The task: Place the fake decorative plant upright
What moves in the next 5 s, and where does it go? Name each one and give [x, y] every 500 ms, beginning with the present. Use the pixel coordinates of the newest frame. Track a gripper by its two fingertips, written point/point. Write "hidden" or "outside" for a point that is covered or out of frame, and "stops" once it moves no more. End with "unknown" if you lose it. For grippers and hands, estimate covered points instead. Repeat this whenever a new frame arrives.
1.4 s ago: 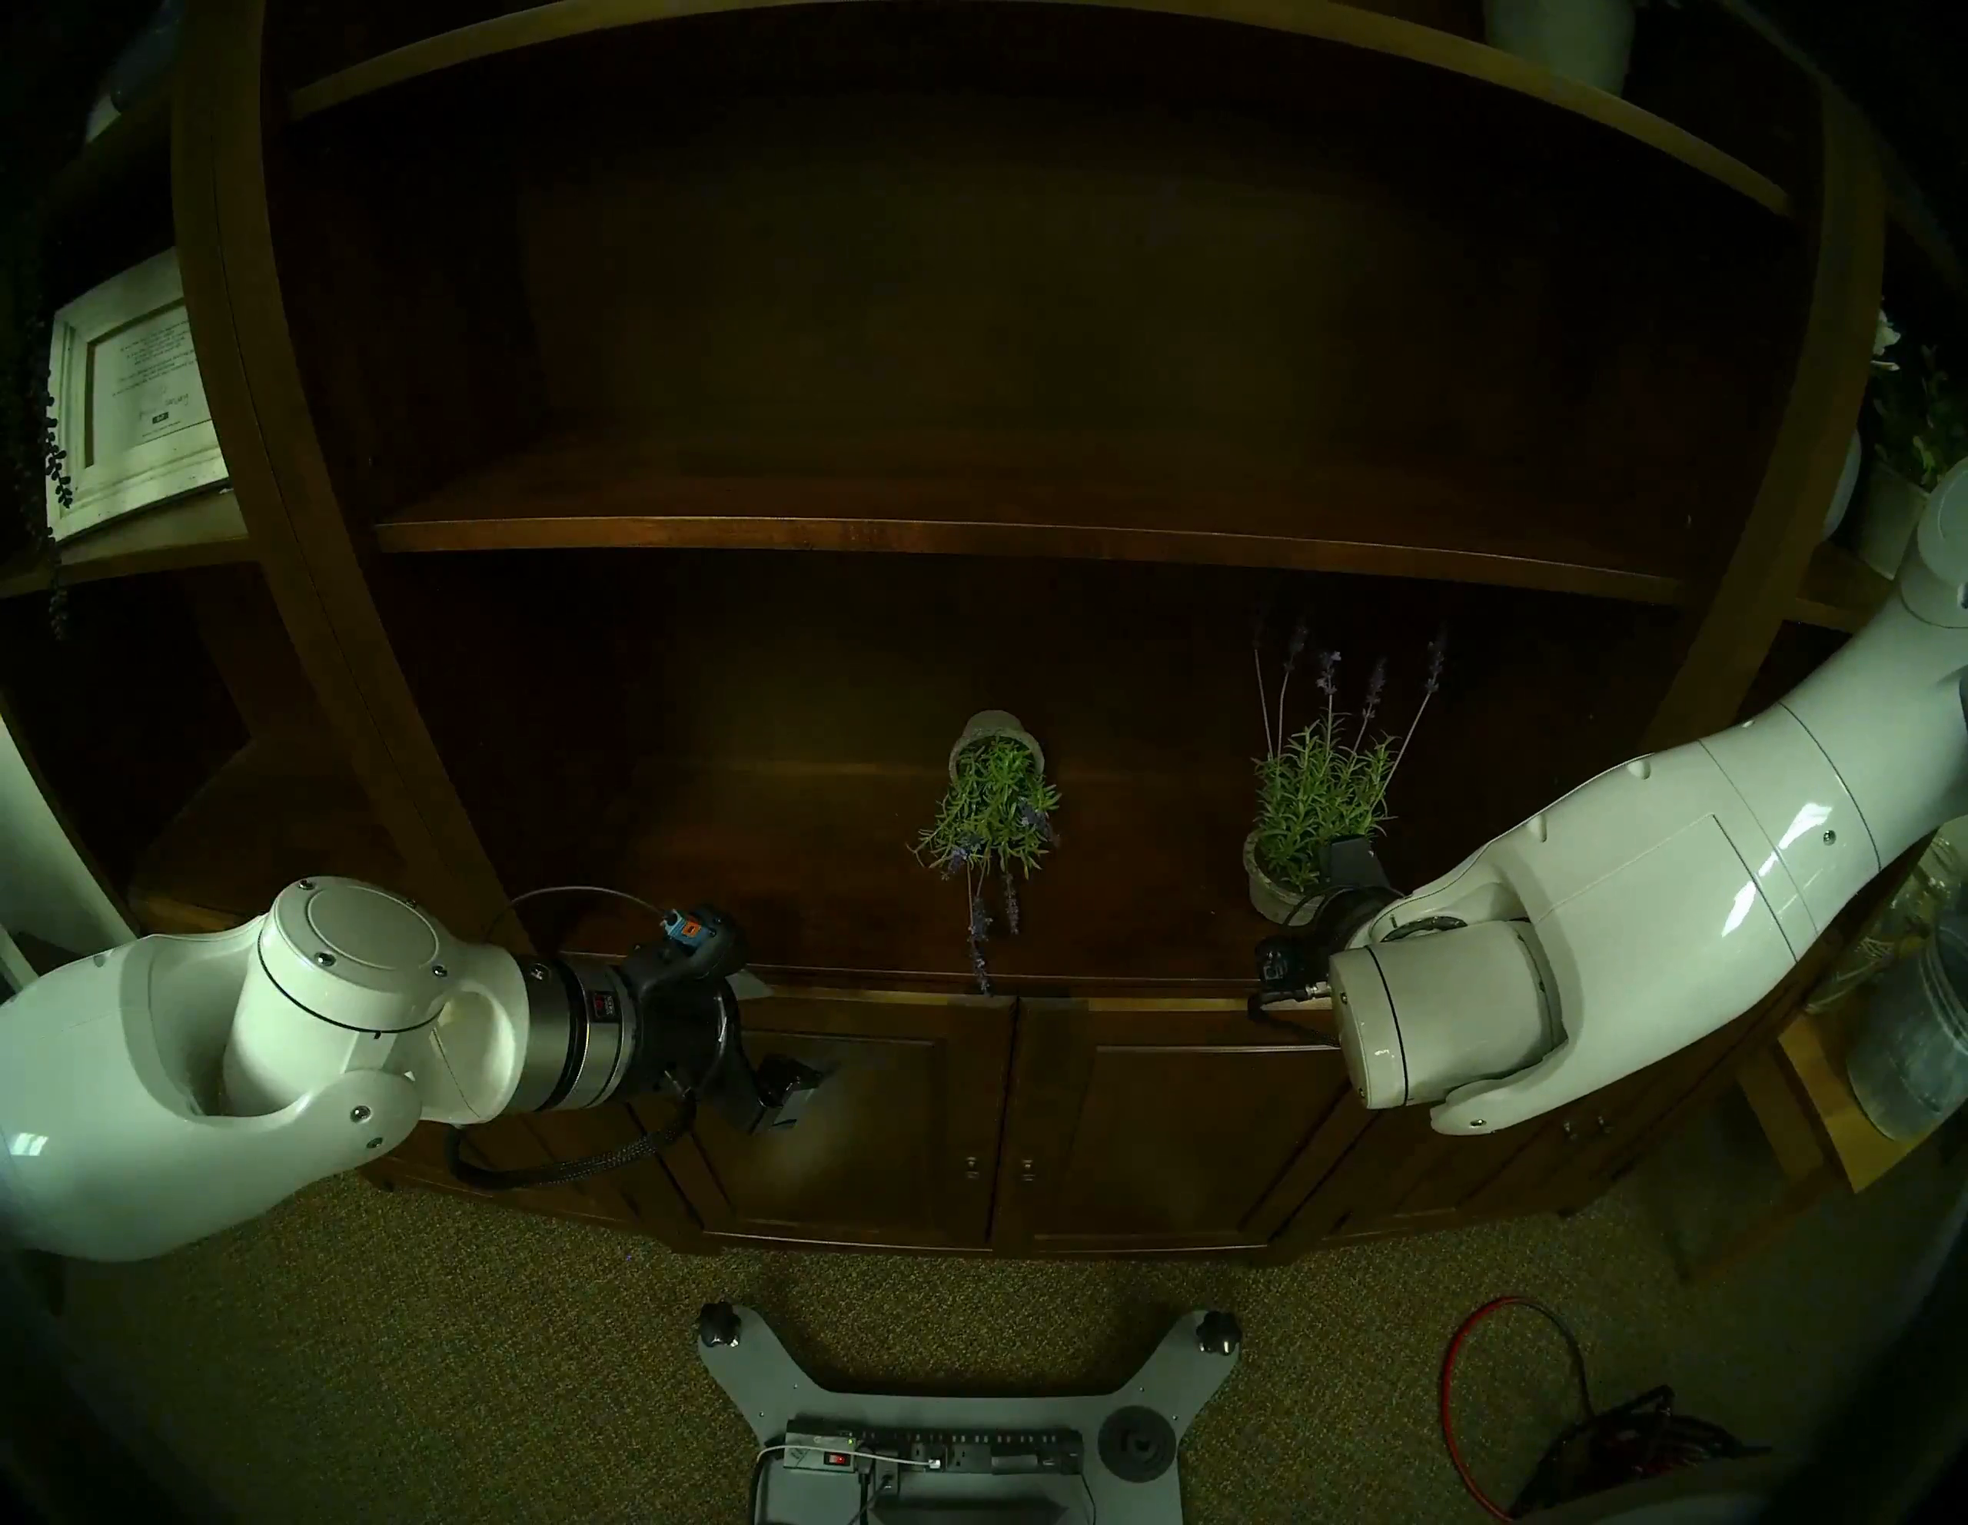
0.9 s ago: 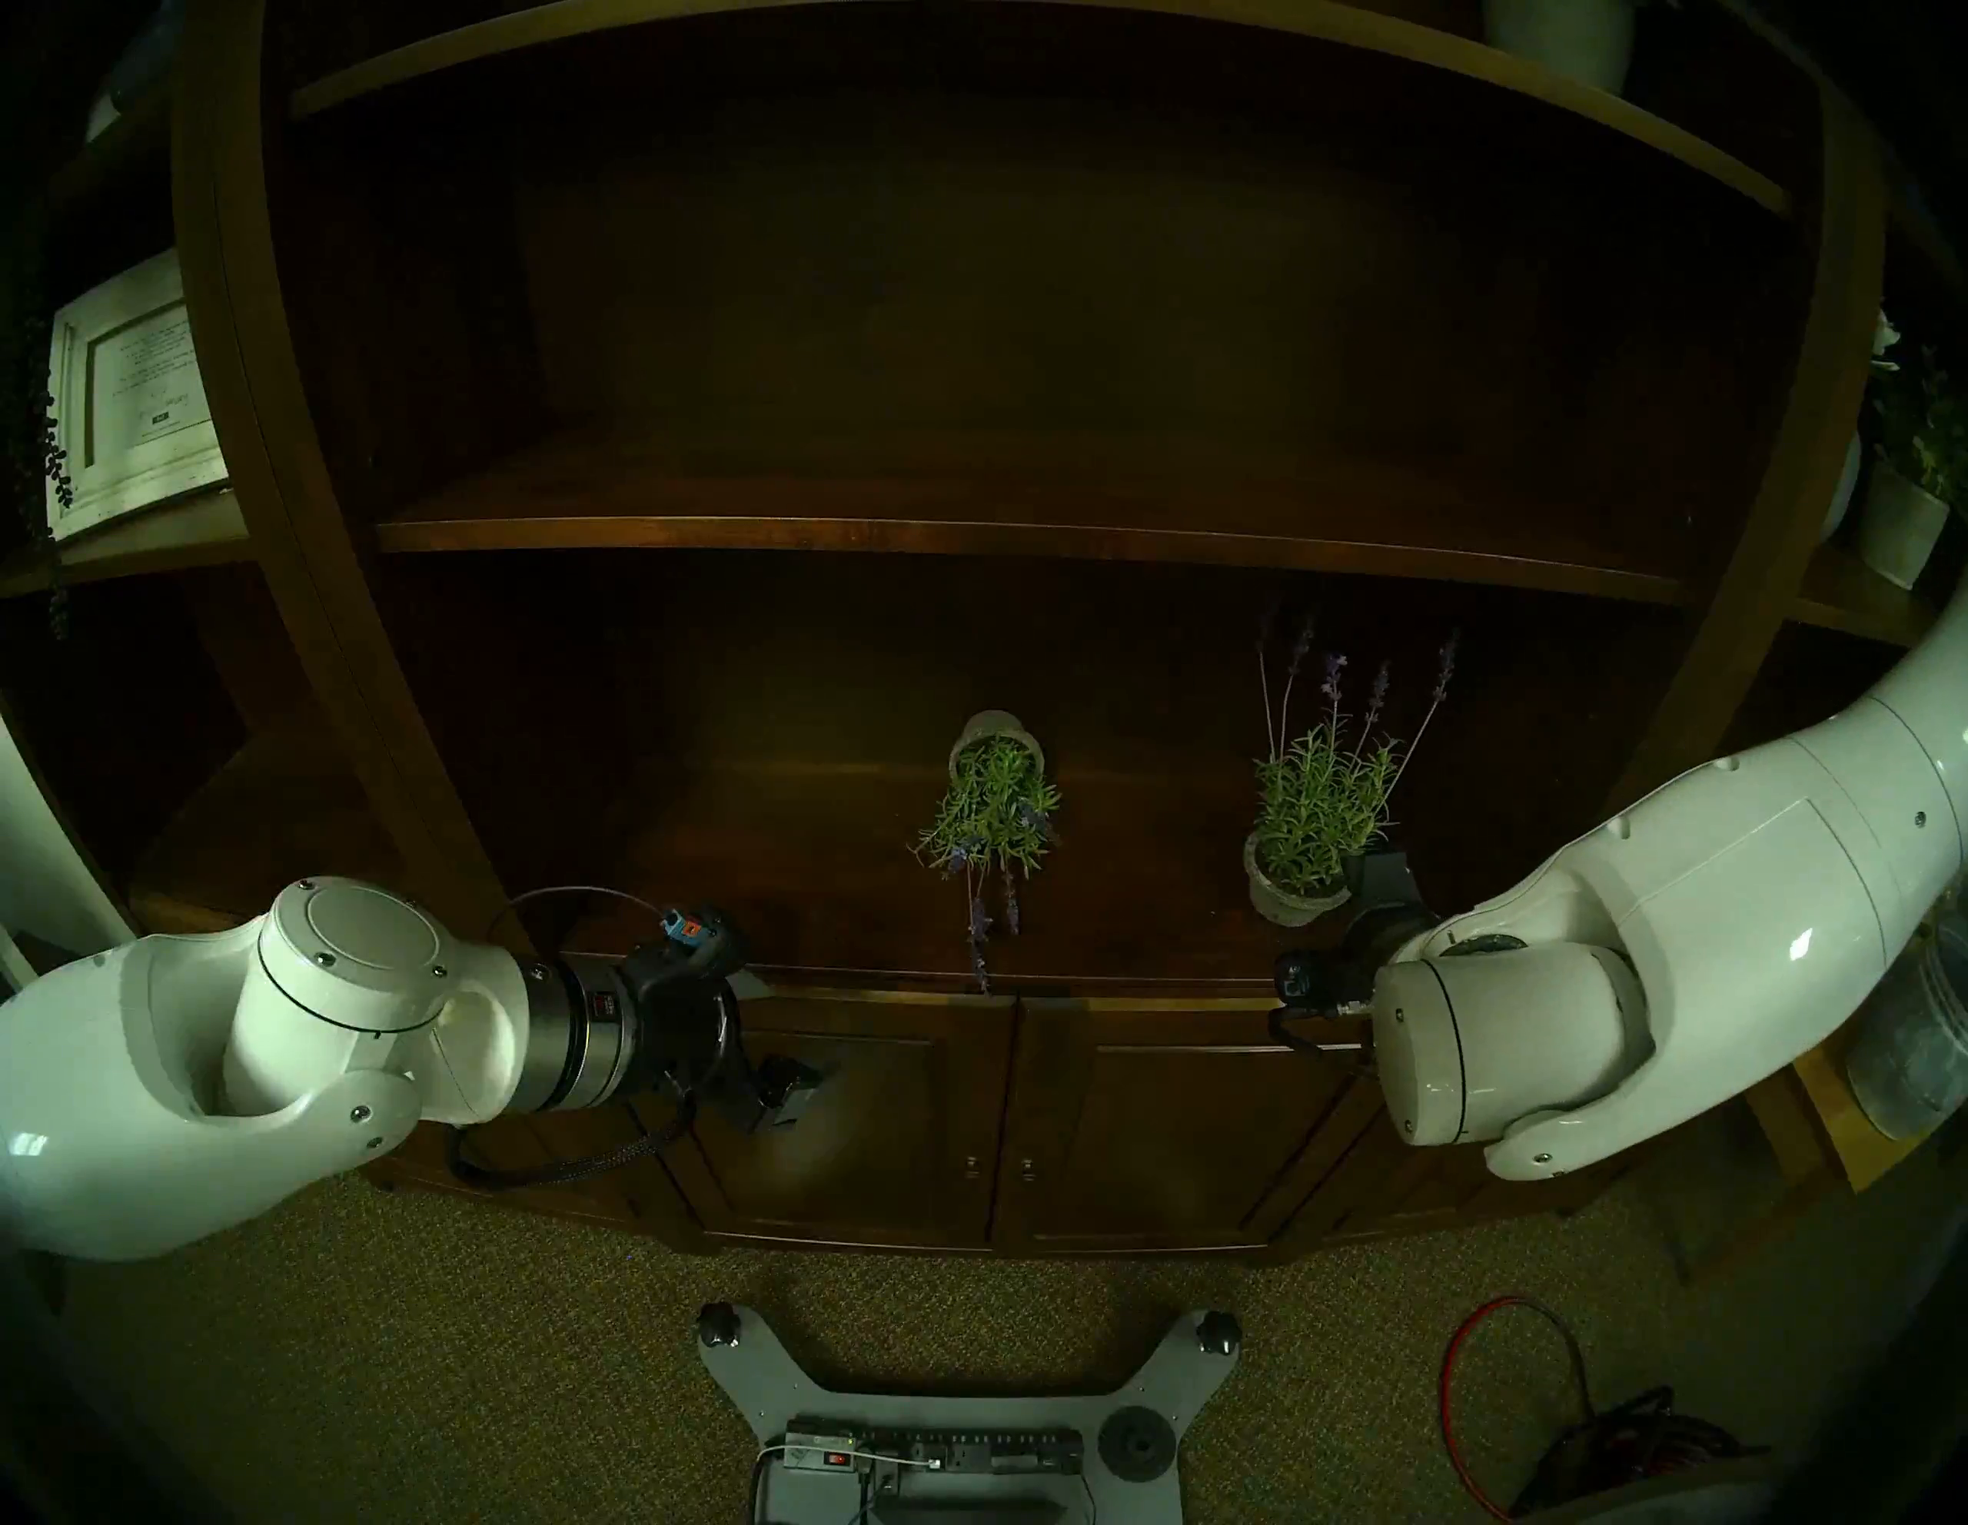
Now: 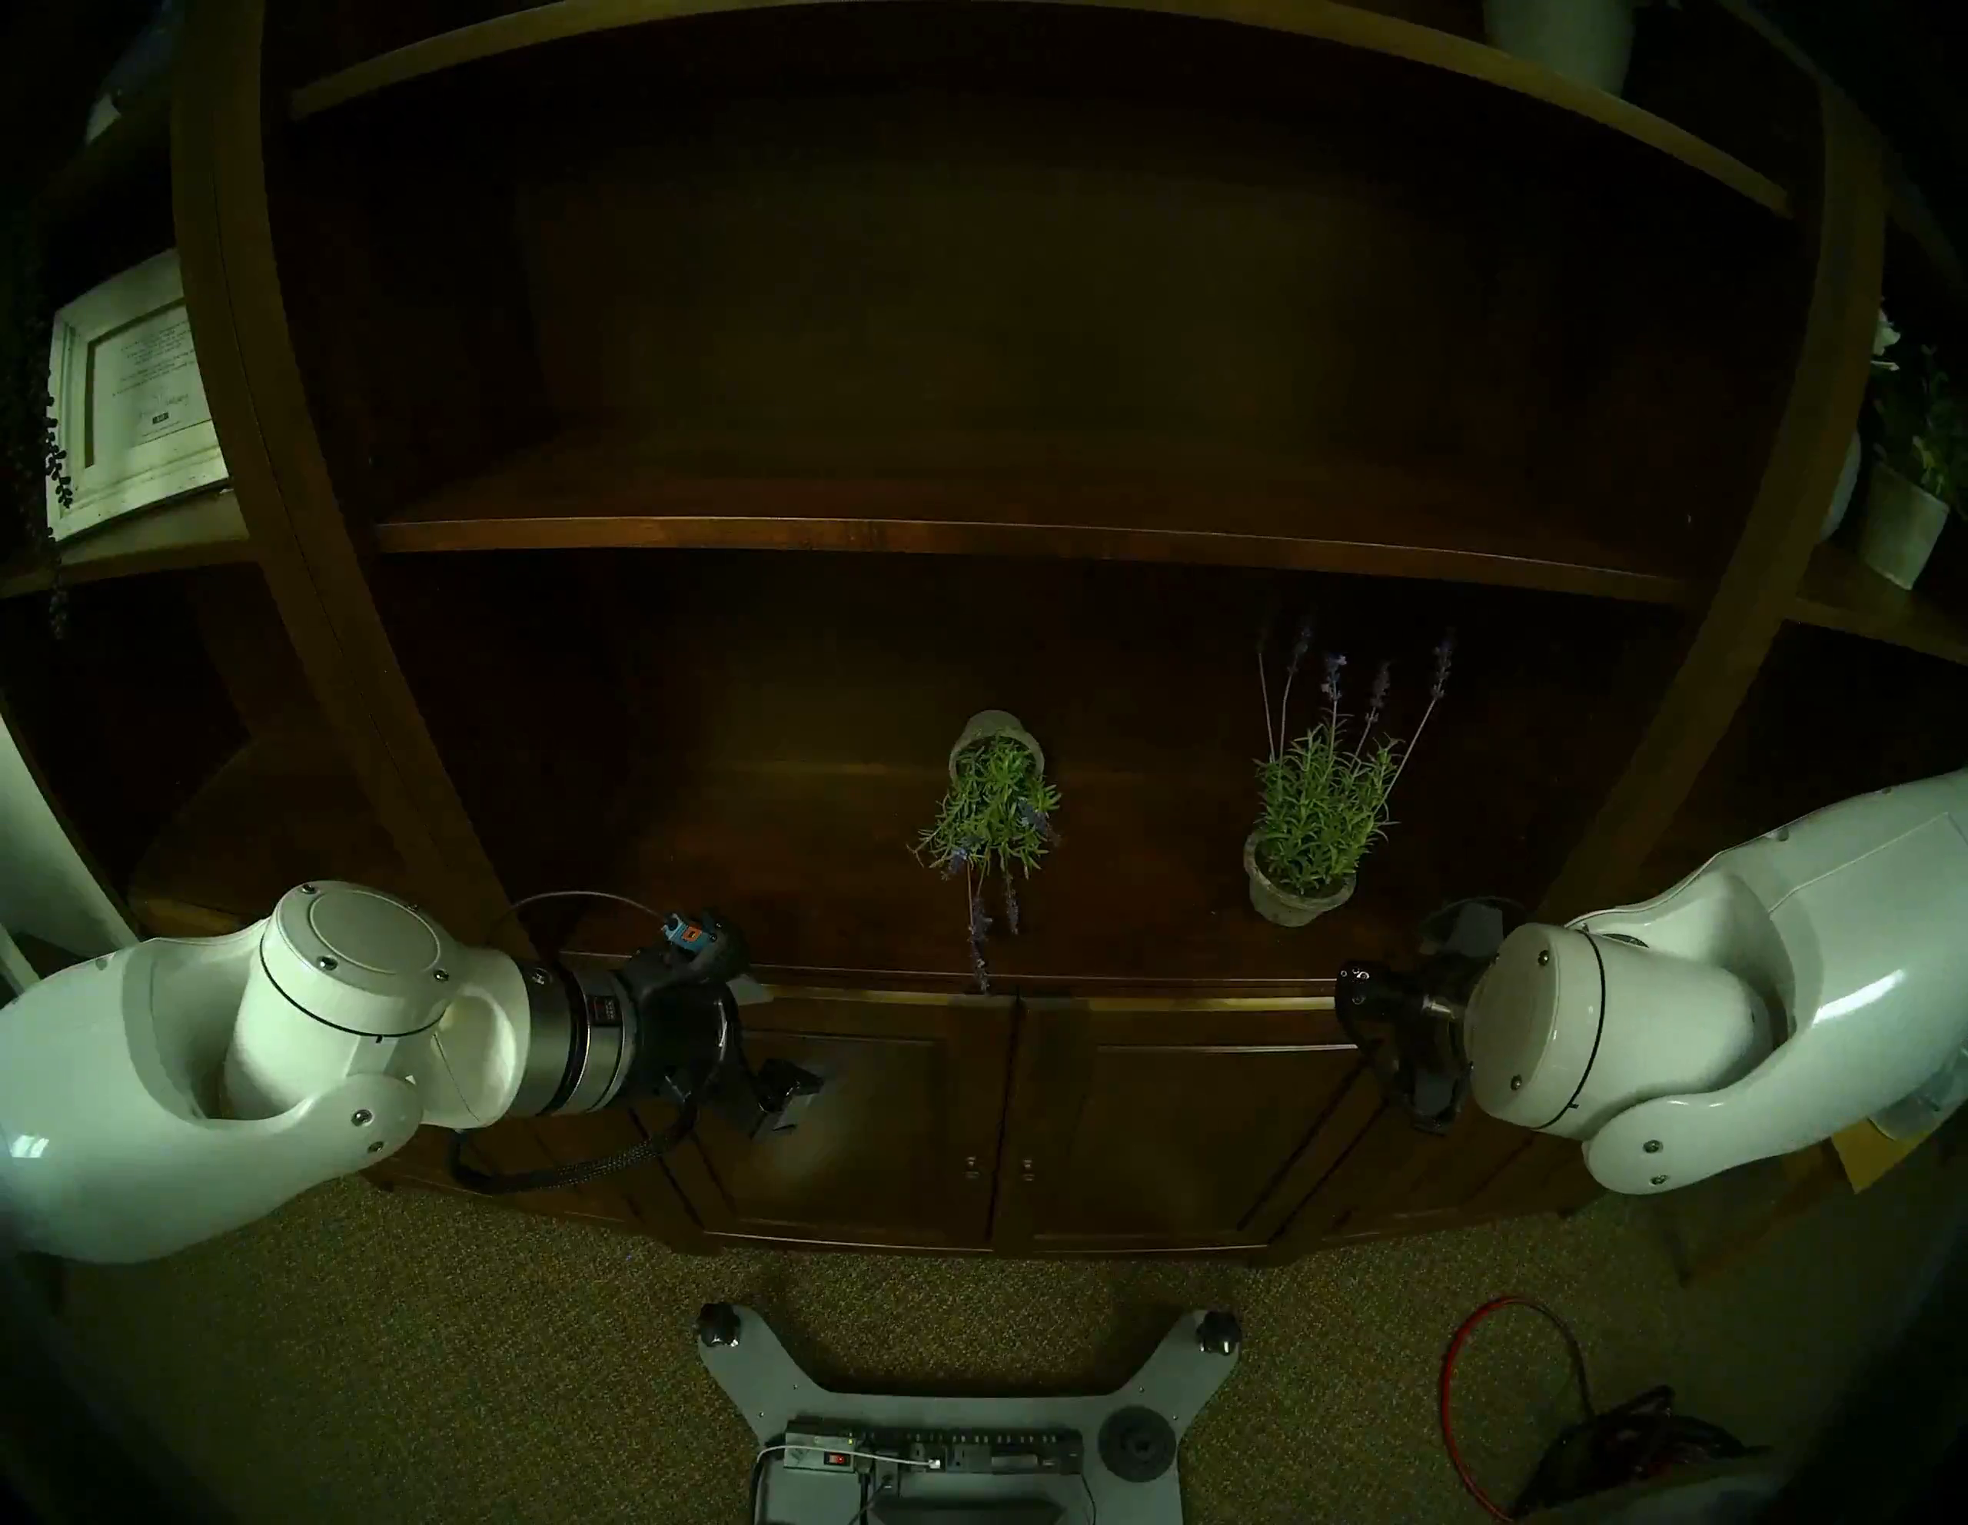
robot's right gripper: [1436, 954]/[1409, 1063] [1451, 1043]/[1407, 1147] [1415, 1072]/[1355, 1164] [1326, 957]/[1250, 1029] [1270, 966]/[1191, 1024] [1268, 957]/[1194, 1001] [1246, 923]/[1185, 973] [1230, 943]/[1189, 1024] [1237, 924]/[1187, 1006] [1264, 933]/[1197, 997] [1269, 934]/[1199, 998]

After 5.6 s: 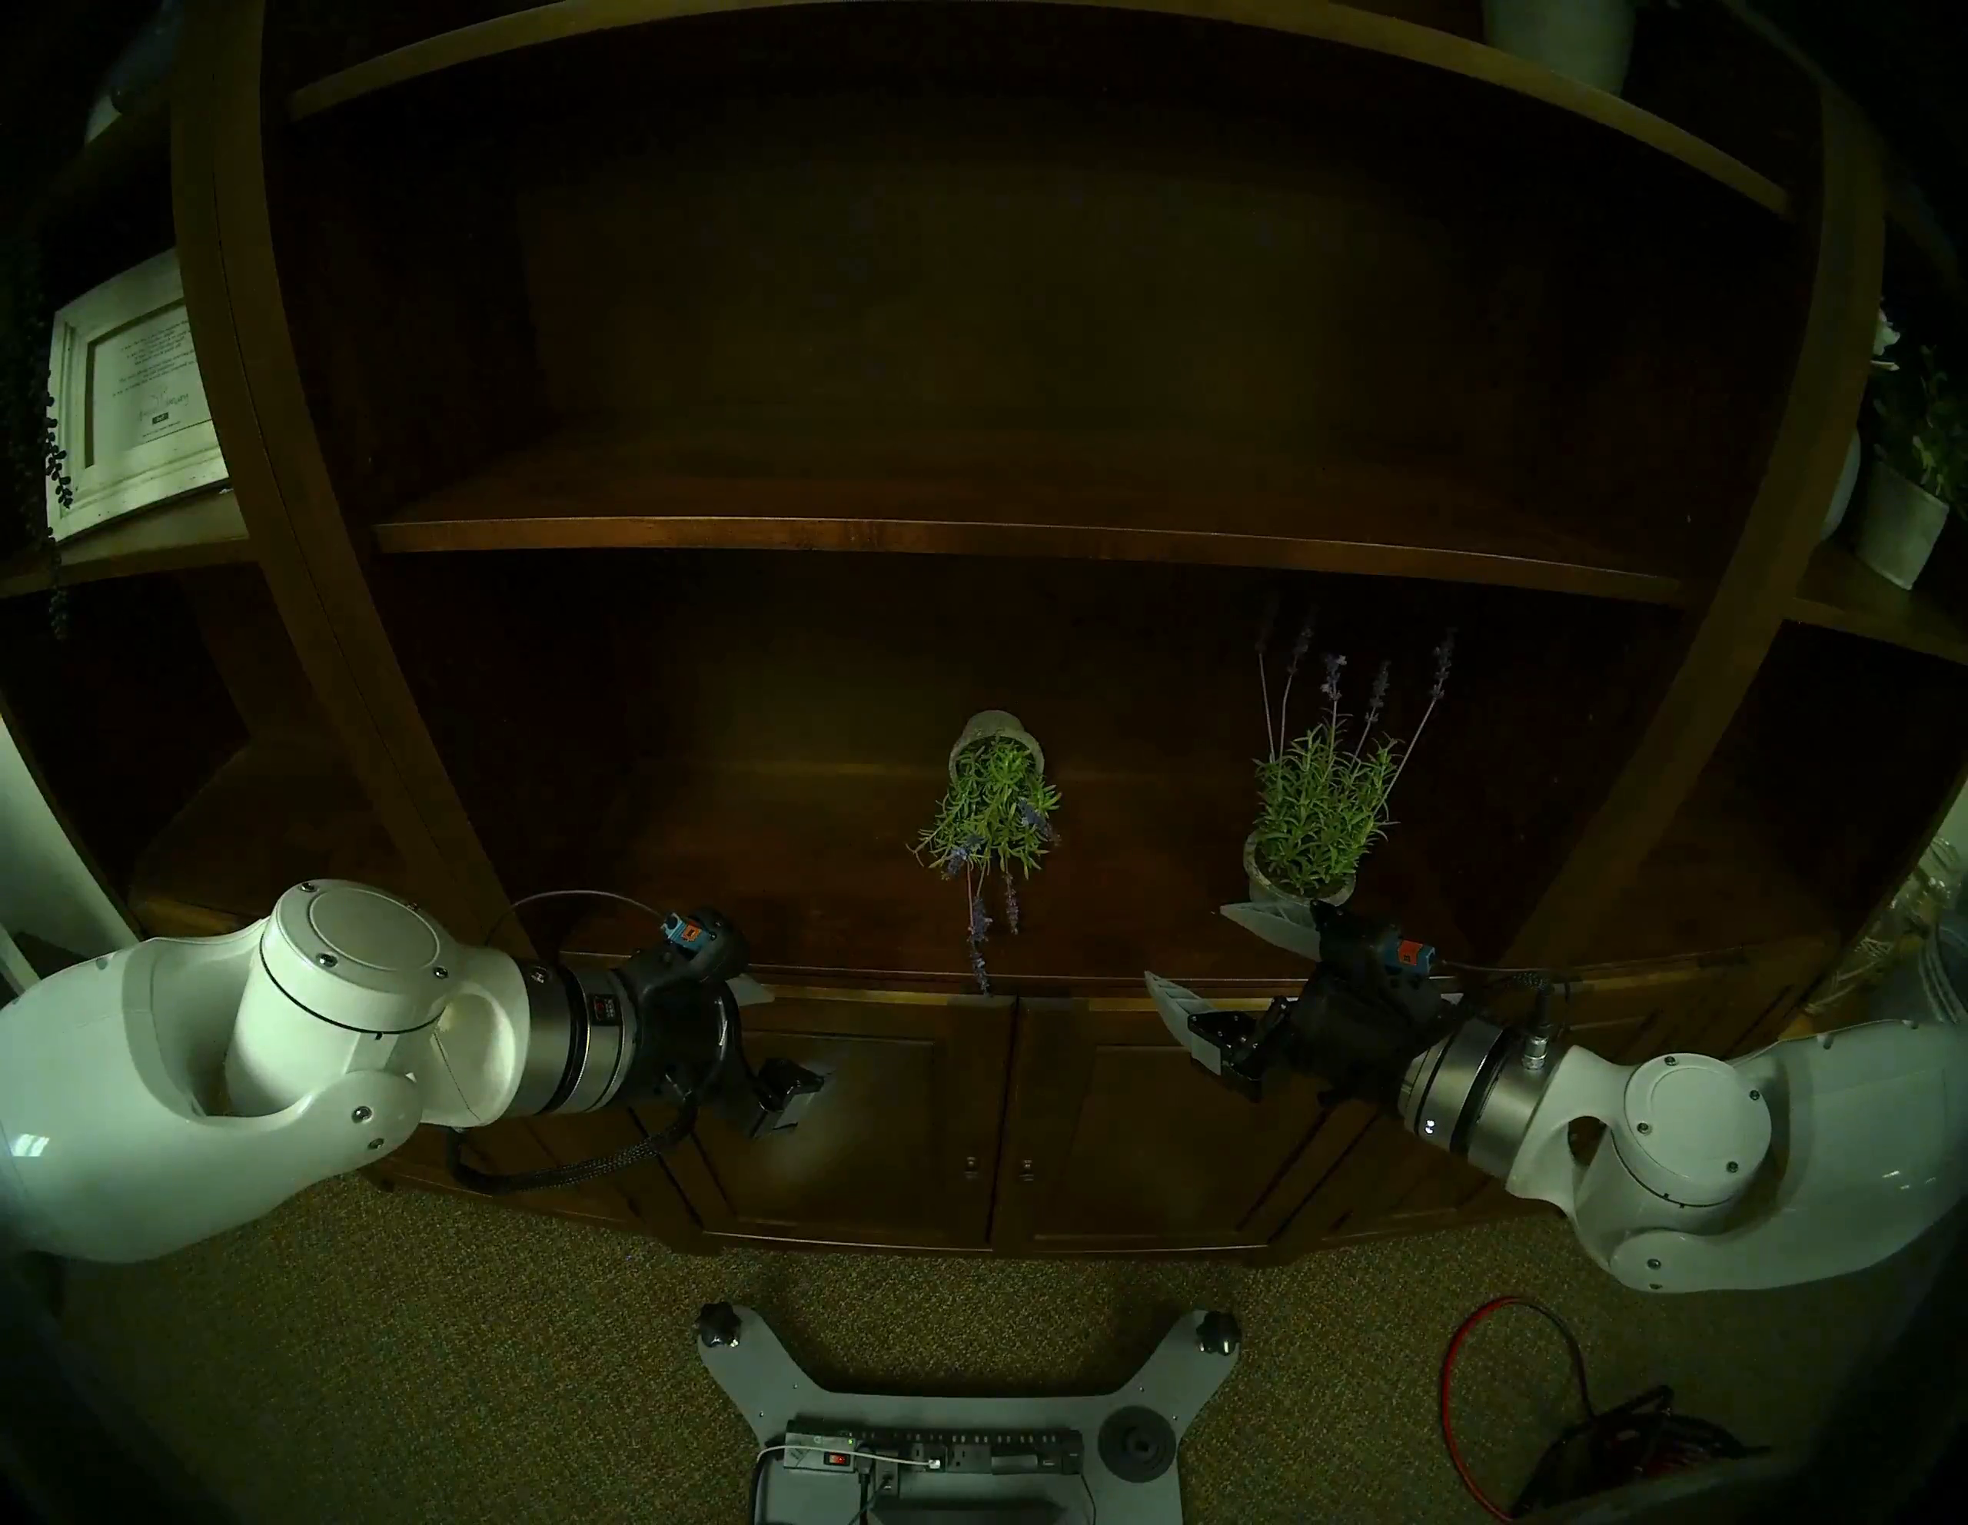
potted artificial lavender plant: [990, 799] [990, 799] [990, 799] [990, 799] [990, 799] [990, 799] [991, 799] [998, 798] [1005, 796] [1030, 796] [1076, 793]
robot's left gripper: [736, 989]/[800, 1065] [736, 947]/[802, 1010] [730, 883]/[797, 939] [768, 863]/[836, 918] [788, 851]/[857, 896] [811, 834]/[880, 870] [836, 825]/[904, 852] [861, 808]/[929, 829] [907, 803]/[975, 820] [964, 811]/[1032, 826] [1019, 810]/[1086, 823]

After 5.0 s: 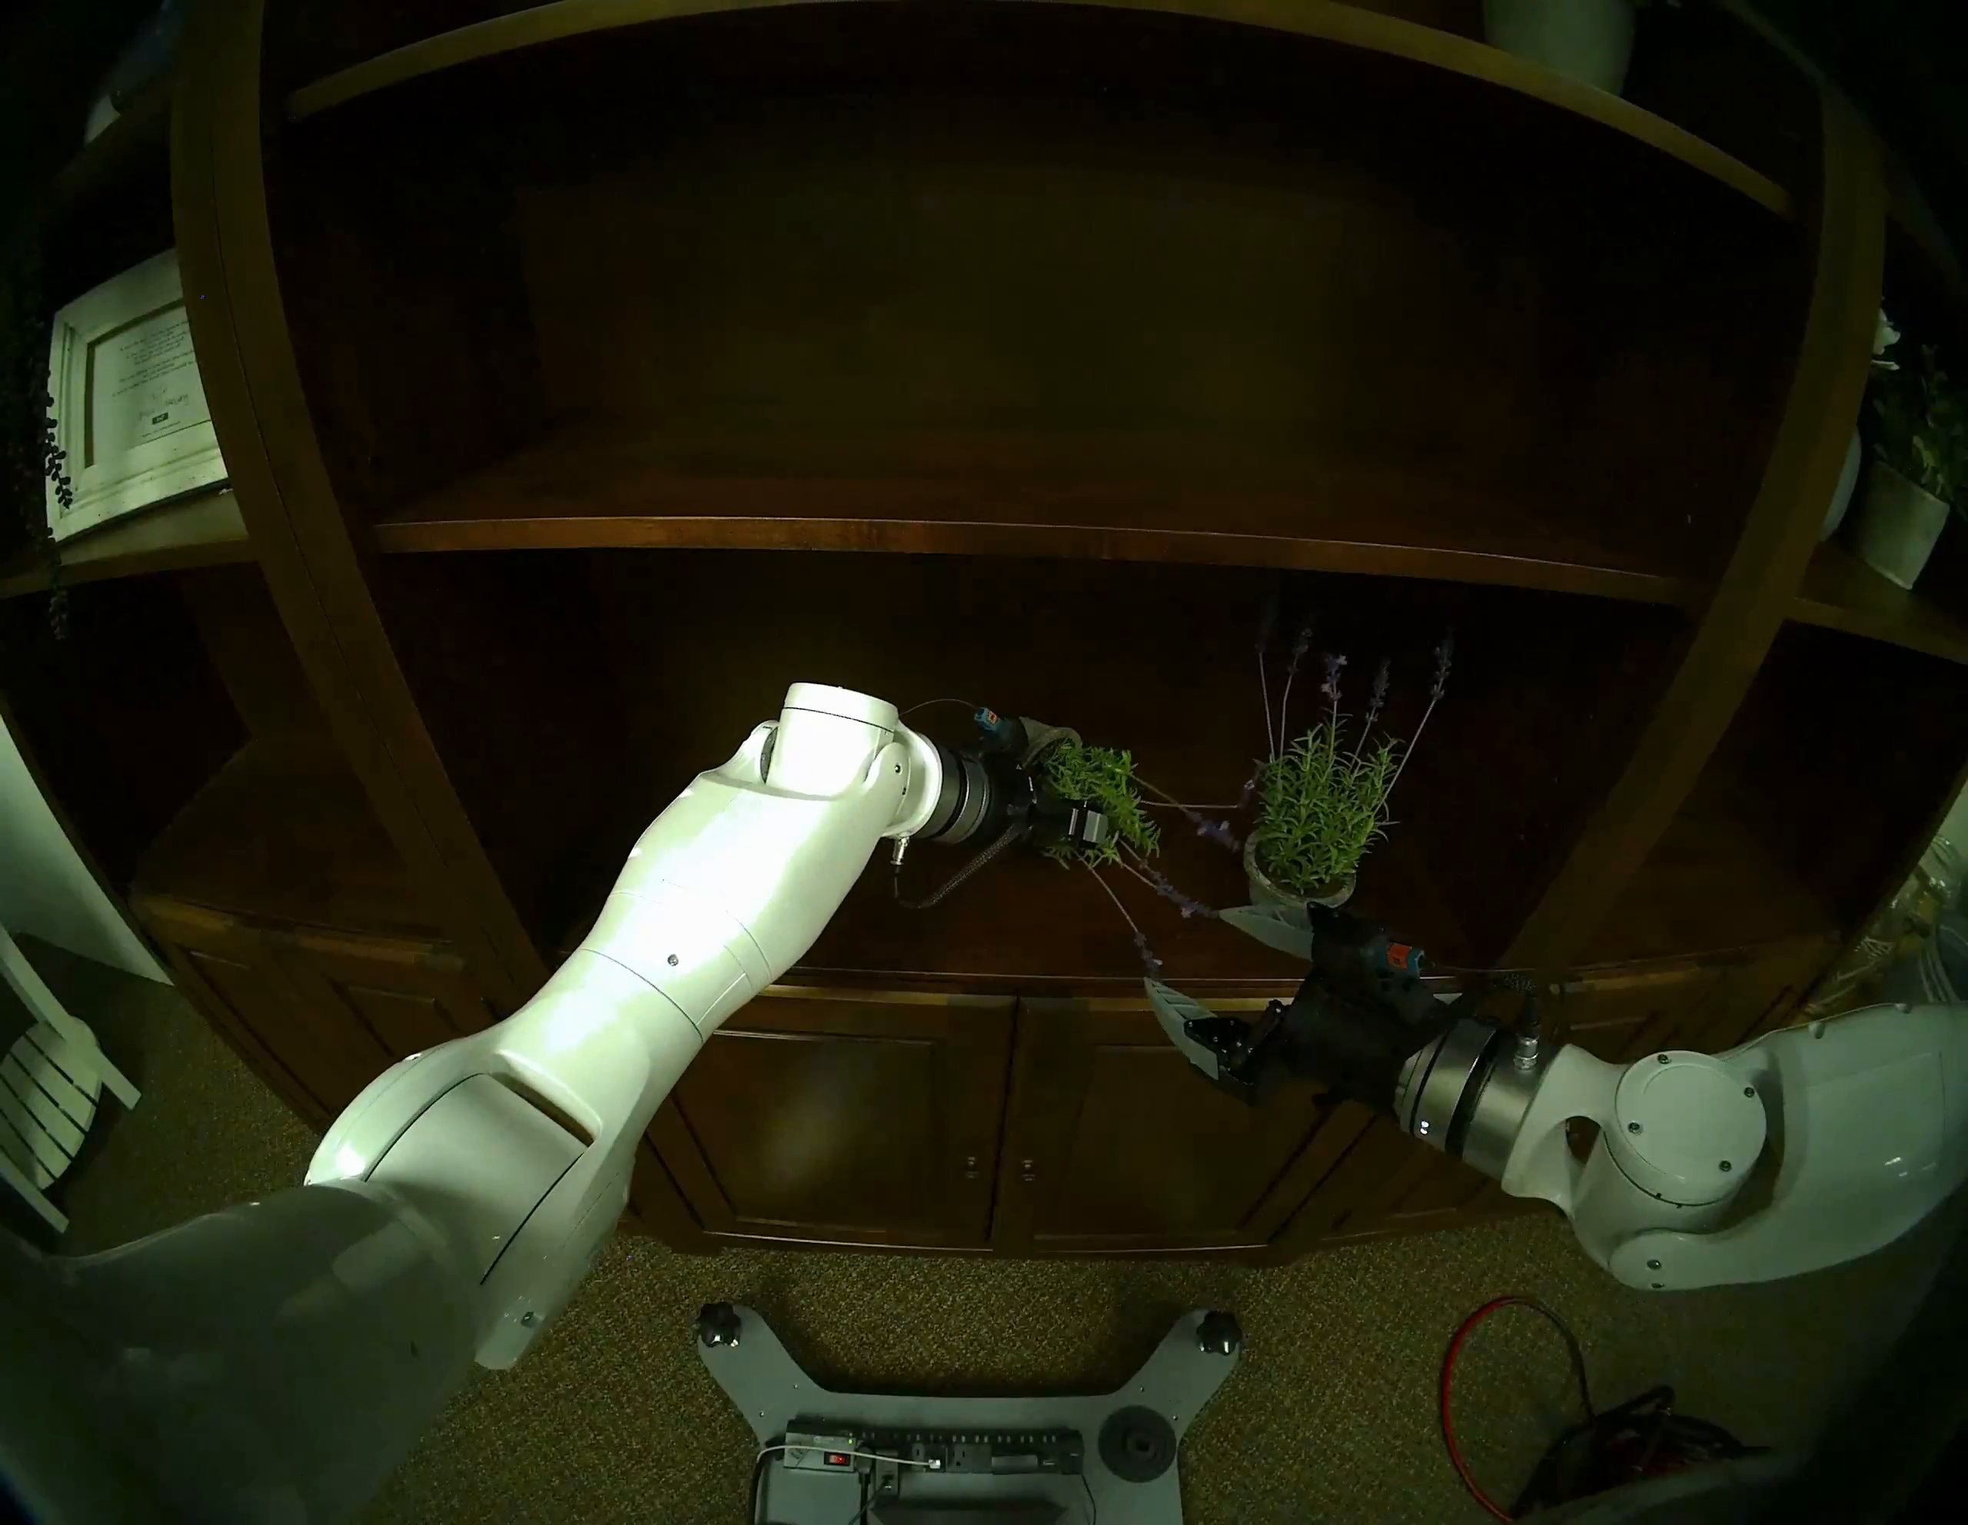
robot's left gripper: [1019, 810]/[1086, 823] [1080, 788]/[1147, 802] [1071, 802]/[1131, 825] [1045, 808]/[1097, 837] [1036, 790]/[1085, 823] [990, 781]/[1039, 816] [920, 752]/[973, 781] [930, 730]/[986, 754] [959, 722]/[1018, 746] stops

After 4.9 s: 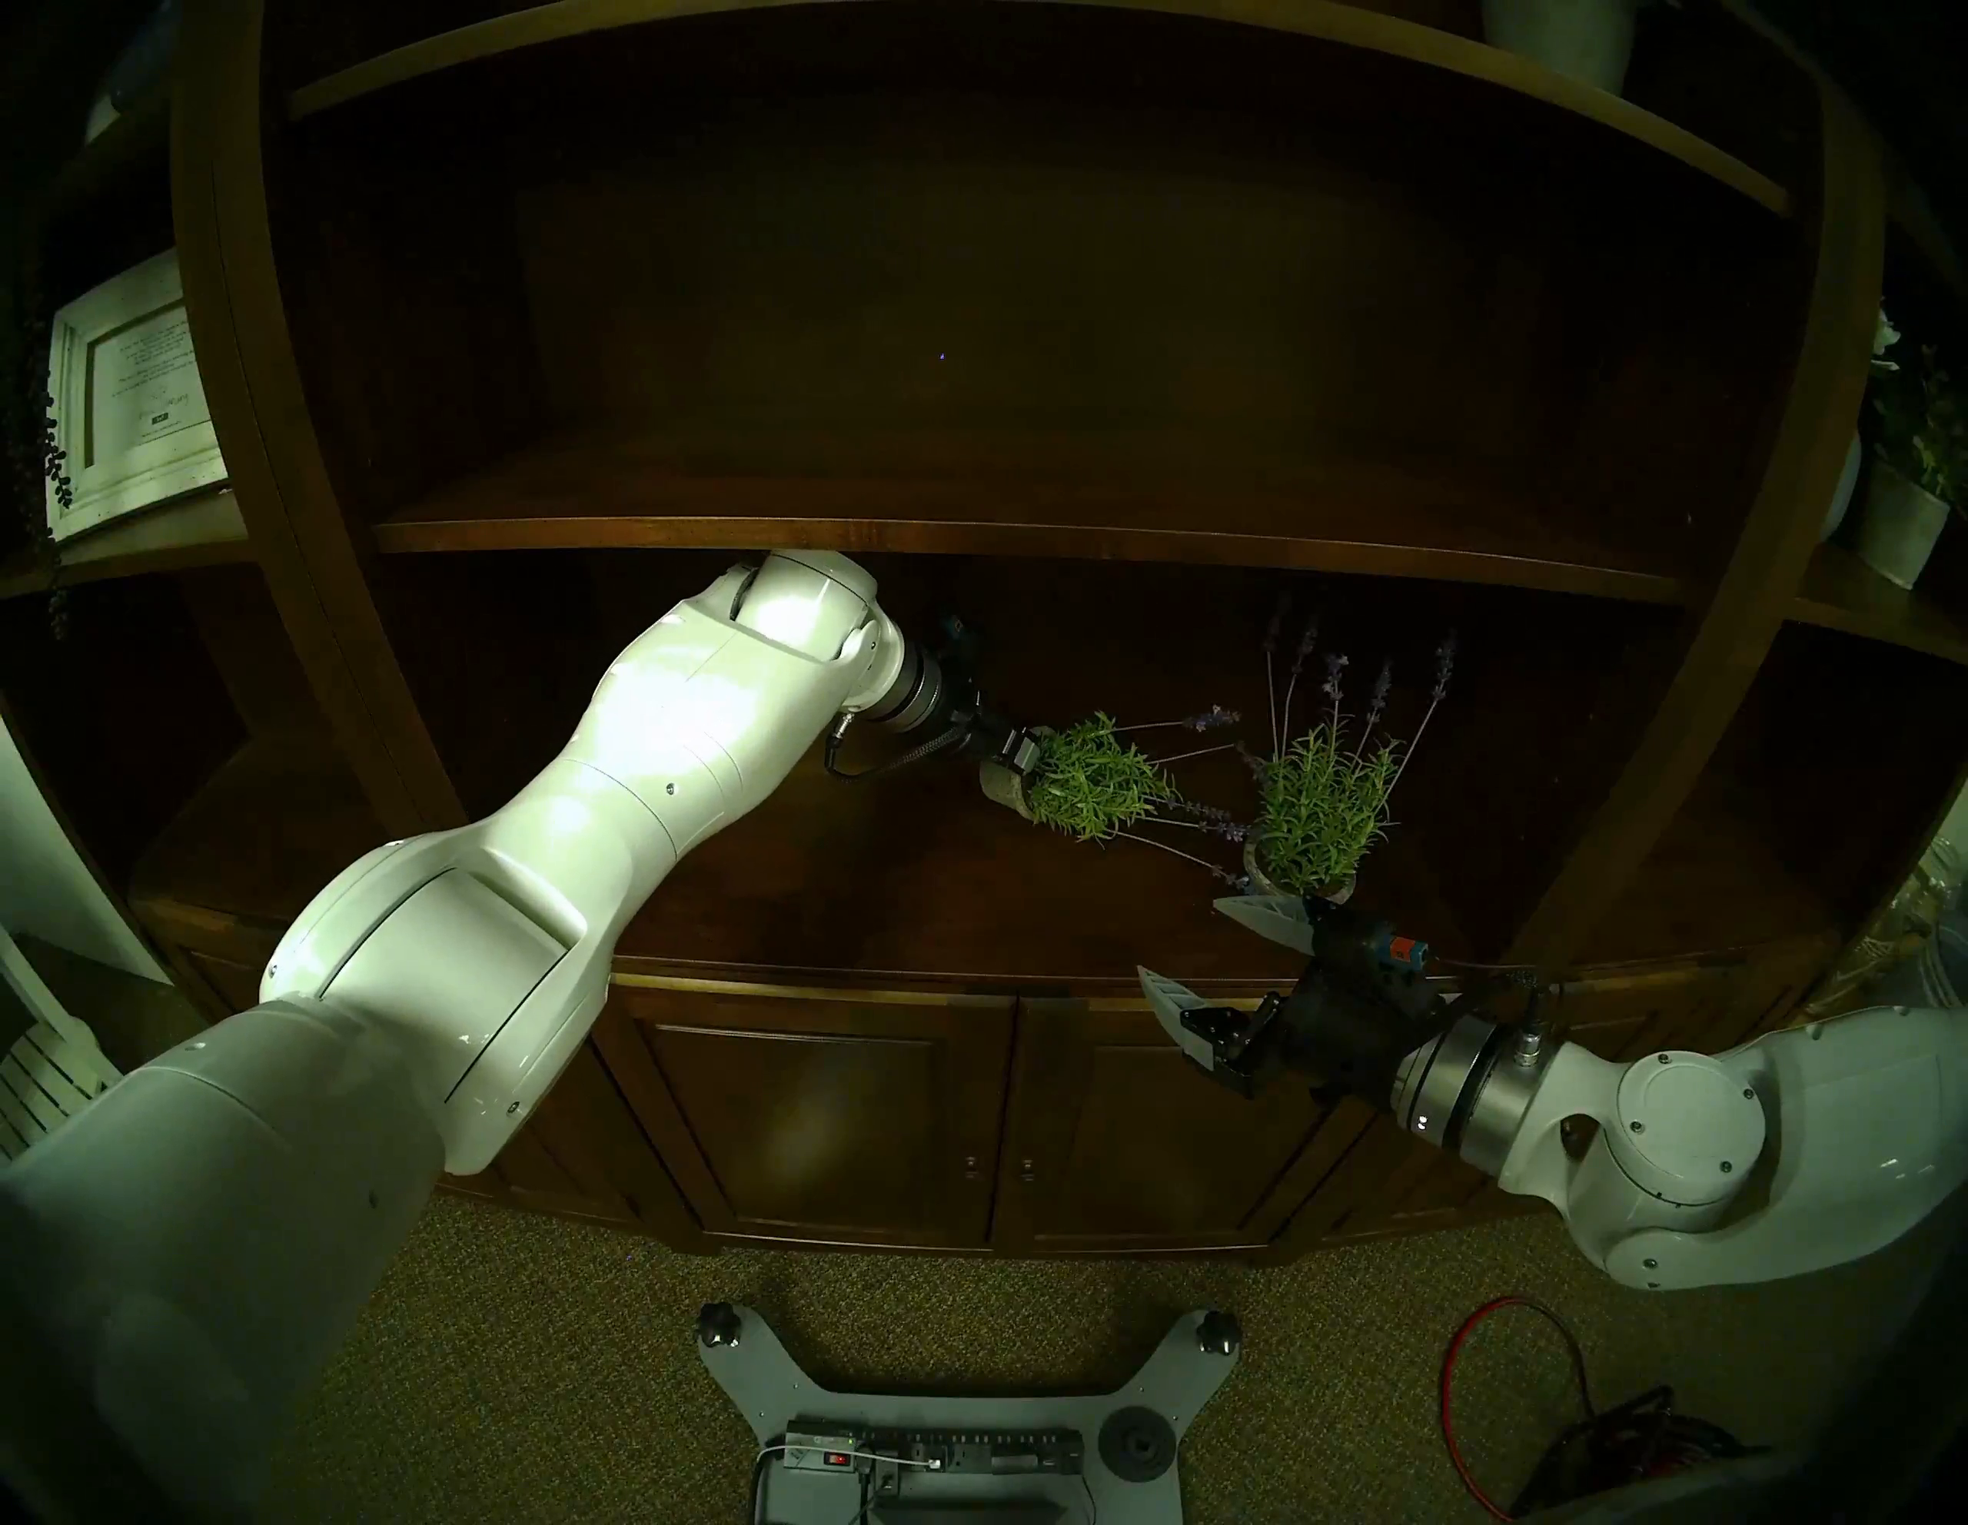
potted artificial lavender plant: [1076, 778] [1076, 778] [1078, 778] [1080, 778] [1081, 781] [1082, 784] [1081, 786] [1076, 789] [1064, 800] [1054, 810] [1032, 817]
robot's left gripper: [958, 722]/[1020, 747] [953, 732]/[1016, 756] [960, 738]/[1023, 761] [970, 741]/[1025, 760] [976, 741]/[1029, 760] [969, 748]/[1033, 772] [966, 752]/[1027, 774] [974, 760]/[1011, 772] [964, 776]/[992, 785] [951, 792]/[979, 799] [917, 804]/[946, 810]

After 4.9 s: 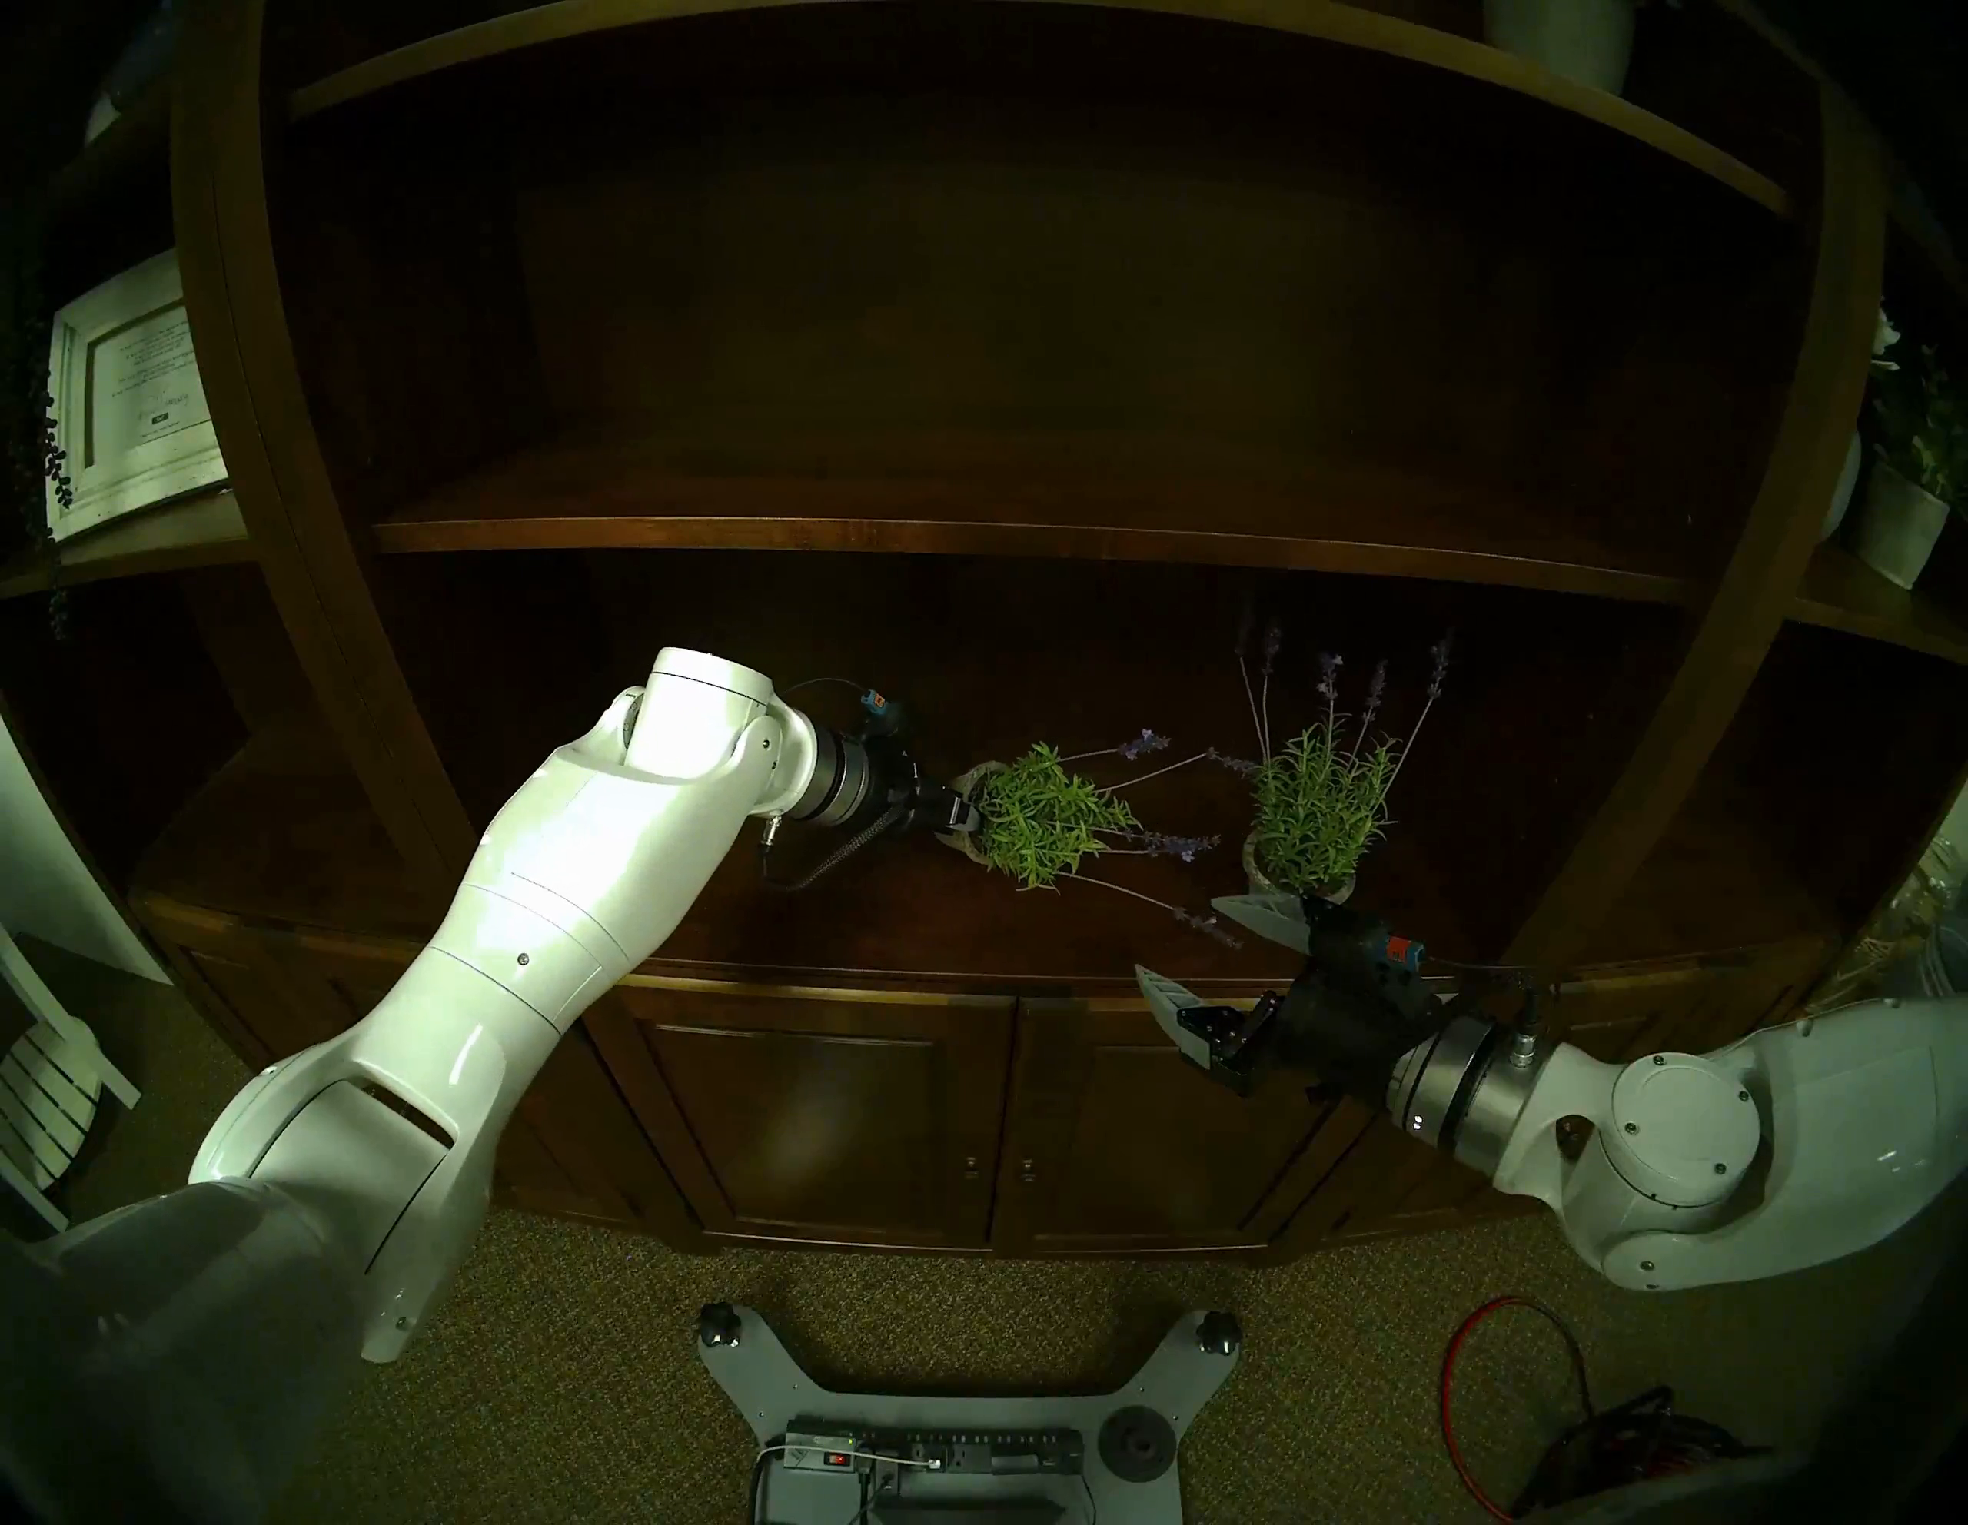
potted artificial lavender plant: [1036, 818] [1015, 815] [1018, 818] [1033, 824] [1008, 854] [977, 892] [985, 873] [994, 835] [994, 812] [983, 808] [978, 800]
robot's left gripper: [926, 801]/[955, 808] [896, 805]/[925, 811] [900, 818]/[928, 820] [917, 844]/[943, 843] [908, 855]/[936, 854] [899, 857]/[915, 856] [910, 844]/[916, 843] [923, 824]/[926, 823] [909, 826]/[911, 824] stops

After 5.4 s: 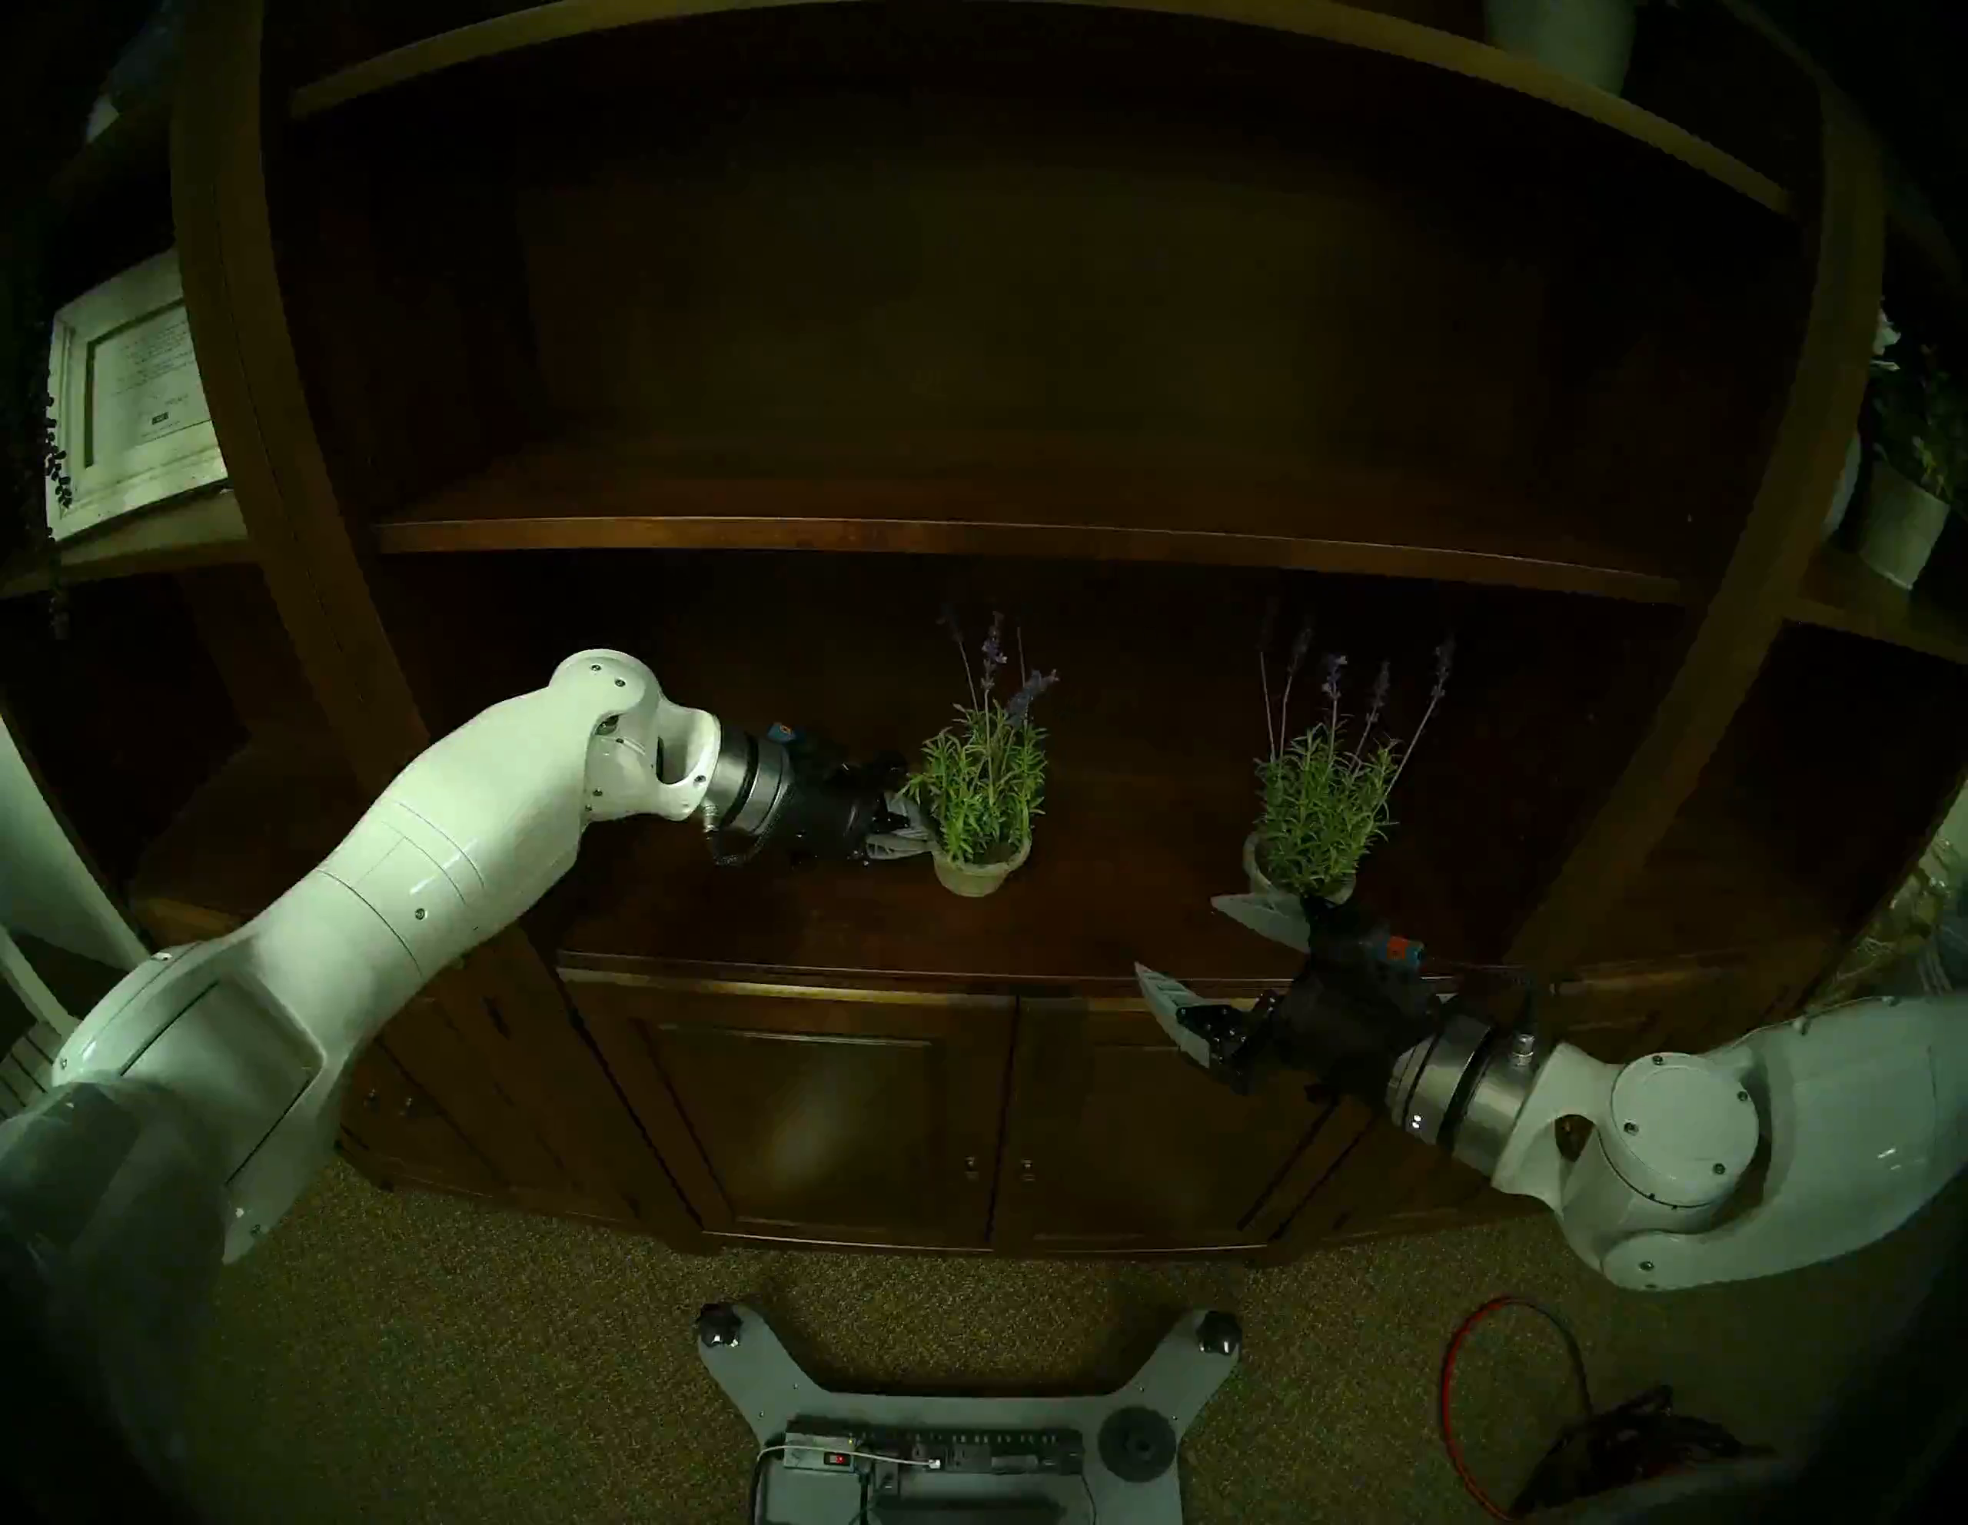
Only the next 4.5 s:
robot's left gripper: [900, 829]/[904, 826] [888, 838]/[903, 825] [876, 850]/[907, 824] [867, 868]/[909, 838] [841, 906]/[885, 881] [867, 935]/[915, 921] [868, 982]/[921, 983] [763, 1018]/[835, 1049] [725, 989]/[804, 1046] [747, 1050]/[823, 1125]

